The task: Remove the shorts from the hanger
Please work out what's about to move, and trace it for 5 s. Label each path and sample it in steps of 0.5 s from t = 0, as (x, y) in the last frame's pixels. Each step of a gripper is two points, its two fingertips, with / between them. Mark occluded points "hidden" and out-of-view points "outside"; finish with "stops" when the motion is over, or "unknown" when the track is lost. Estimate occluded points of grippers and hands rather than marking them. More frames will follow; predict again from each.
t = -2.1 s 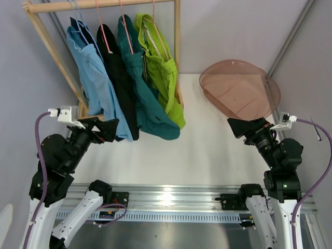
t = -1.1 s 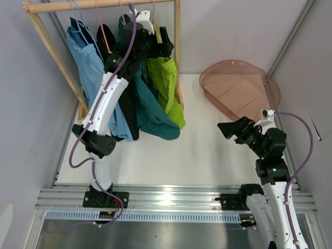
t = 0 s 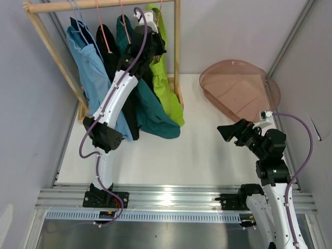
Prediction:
lime green shorts: (164, 71) (161, 71) (159, 72) (156, 72) (156, 75) (169, 79) (191, 78) (246, 62) (257, 88) (246, 98) (248, 98)
pink wire hanger: (157, 29) (149, 27) (148, 28) (143, 30) (141, 38) (144, 56) (146, 79) (140, 83) (148, 70) (153, 48) (154, 42)
robot's left gripper: (164, 43)/(164, 43) (158, 35)/(158, 35) (158, 38)/(158, 38) (153, 43)/(153, 43) (152, 45)/(152, 45) (152, 51)/(152, 51) (153, 93)/(153, 93) (146, 96)/(146, 96) (153, 80)/(153, 80) (156, 57)/(156, 57) (160, 51)/(160, 51)
robot's right gripper: (218, 127)/(231, 129) (206, 110)/(218, 109) (146, 106)/(164, 96) (148, 96)/(166, 90) (154, 108)/(154, 108) (166, 131)/(166, 131) (212, 44)/(212, 44) outside (259, 52)/(259, 52) (230, 73)/(245, 79) (205, 104)/(220, 106)

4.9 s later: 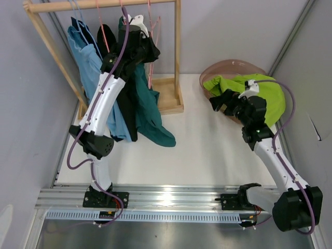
teal shorts: (145, 87) (145, 87) (145, 87) (145, 87) (145, 87) (145, 87) (145, 87) (145, 86) (143, 86) (140, 85) (137, 86)
pink wire hanger: (153, 43) (158, 39) (154, 34) (151, 37) (151, 34) (149, 39) (154, 38) (150, 39) (153, 38) stops
robot's left gripper: (159, 52)/(159, 52) (163, 43)/(163, 43) (160, 39)/(160, 39) (156, 47)/(168, 43) (142, 36)/(157, 32) (126, 41)/(143, 37) (123, 43)/(139, 39) (133, 44)/(133, 44) (131, 39)/(131, 39) (129, 38)/(129, 38) (124, 49)/(124, 49)
robot's right gripper: (211, 98)/(226, 101) (201, 105)/(216, 107) (198, 109)/(213, 109) (192, 112)/(208, 111) (189, 115)/(205, 114) (192, 117)/(208, 116) (193, 120)/(209, 119) (193, 121)/(209, 121) (169, 114)/(186, 107) (122, 115)/(140, 103) (130, 103)/(130, 103)

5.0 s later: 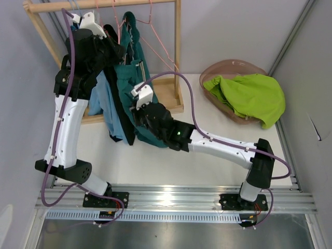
teal shorts: (136, 86) (143, 107) (174, 110) (244, 71) (248, 103) stops
black shorts: (116, 85) (119, 88) (120, 90) (122, 91) (122, 91) (122, 91) (122, 91) (122, 91) (122, 91) (123, 91) (124, 87)
pink wire hanger: (155, 39) (154, 39) (154, 39) (153, 40) (150, 39) (145, 39) (149, 38) (149, 38) (153, 38) stops
pink wire hanger: (121, 34) (123, 49) (121, 71) (117, 84) (122, 72) (132, 41) (138, 39) stops
pink wire hanger: (104, 34) (104, 34) (104, 34) (104, 34) (104, 34) hidden (104, 34) (104, 34) (104, 34) (104, 34) (112, 34)
robot's left gripper: (124, 49)/(124, 49) (123, 51)/(123, 51) (119, 78)/(119, 78) (116, 87)/(116, 87) (122, 71)/(122, 71) (133, 39)/(133, 39) (138, 38)/(138, 38) (116, 34)/(133, 30) (95, 36)/(113, 31) (104, 42)/(116, 38) (112, 38)/(112, 38)
robot's right gripper: (130, 107)/(130, 107) (132, 162)/(132, 162) (175, 82)/(175, 82) (275, 7)/(275, 7) (237, 71)/(238, 71) (221, 97)/(236, 104) (202, 112)/(216, 116) (197, 113)/(212, 116) (199, 115)/(214, 118) (201, 118)/(217, 121) (201, 120)/(217, 123)

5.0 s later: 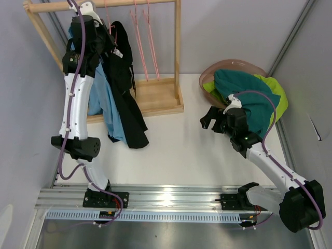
black shorts: (125, 87) (124, 84) (124, 86) (126, 93) (138, 113) (146, 117) (191, 86) (243, 96) (249, 104) (246, 111) (245, 110)
pink wire hanger: (112, 34) (112, 32) (116, 33) (113, 36) (106, 53) (109, 64) (99, 72) (103, 67) (109, 52) (115, 37) (120, 41)
robot's left gripper: (112, 38)/(112, 38) (112, 32)/(112, 32) (116, 38)/(116, 38) (112, 43)/(112, 43) (107, 46)/(107, 46) (107, 63)/(107, 63) (98, 68)/(98, 68) (100, 65)/(100, 65) (104, 40)/(104, 40) (112, 30)/(112, 30) (104, 36)/(122, 29)
robot's right gripper: (201, 120)/(217, 123) (158, 119)/(173, 109) (112, 124)/(128, 111) (121, 121)/(121, 121) (133, 173)/(133, 173) (153, 104)/(153, 104) (228, 20)/(228, 20) (279, 34)/(279, 34) (247, 51)/(260, 59) (220, 91)/(234, 98) (196, 107)/(211, 111)

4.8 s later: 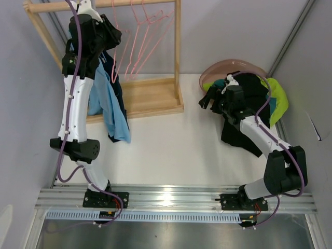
navy shorts: (105, 80) (105, 80) (105, 80) (105, 80) (105, 80) (108, 78) (110, 75) (110, 76) (112, 81) (113, 84) (121, 102)
blue wire hanger: (90, 34) (90, 34) (90, 34) (90, 34) (91, 34) (95, 32) (95, 31) (92, 32) (92, 38) (89, 44) (93, 58)
robot's left gripper: (114, 35)/(120, 33) (85, 35)/(106, 26) (88, 34)/(108, 26) (89, 38)/(109, 29) (93, 38)/(110, 31) (101, 36)/(103, 35) (104, 36)/(104, 36) (100, 36)/(100, 36) (105, 48)/(105, 48) (101, 51)/(101, 51) (98, 51)/(98, 51)
robot's right gripper: (200, 102)/(215, 106) (195, 111)/(210, 115) (197, 116)/(213, 120) (199, 117)/(215, 121) (200, 120)/(215, 124) (200, 121)/(216, 124) (200, 122)/(216, 126) (181, 122)/(197, 119) (117, 129)/(134, 116) (109, 123)/(126, 112) (120, 151)/(120, 151)

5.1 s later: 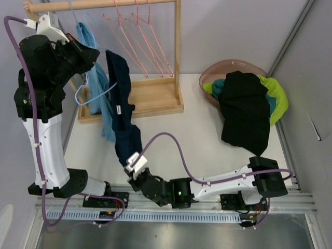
navy shorts: (125, 110) (154, 111) (234, 66) (236, 89) (235, 93) stops
pink wire hanger: (153, 39) (152, 39) (153, 39) (153, 38) (150, 40) (148, 39) (145, 38) (143, 38) (144, 38) stops
pink wire hanger: (125, 40) (127, 38) (126, 39) (121, 40) (124, 40) (128, 39) (133, 38) stops
blue wire hanger: (96, 65) (107, 82) (106, 86) (105, 75) (100, 46) (108, 36) (116, 39) stops
robot's left gripper: (97, 51)/(97, 51) (102, 75)/(102, 75) (99, 78)/(99, 78) (101, 71)/(101, 71) (92, 34)/(92, 34) (106, 26)/(106, 26) (109, 32)/(111, 31) (94, 39)/(113, 33) (70, 51)/(88, 43) (79, 44)/(94, 37) (78, 41)/(88, 36)
robot's right gripper: (125, 168)/(125, 168) (150, 100)/(150, 100) (277, 4)/(277, 4) (236, 70)/(253, 78) (223, 98)/(239, 105) (220, 108)/(235, 114) (218, 112)/(233, 118) (217, 112)/(232, 117) (214, 115)/(230, 120) (214, 117)/(230, 121) (212, 119)/(228, 123)

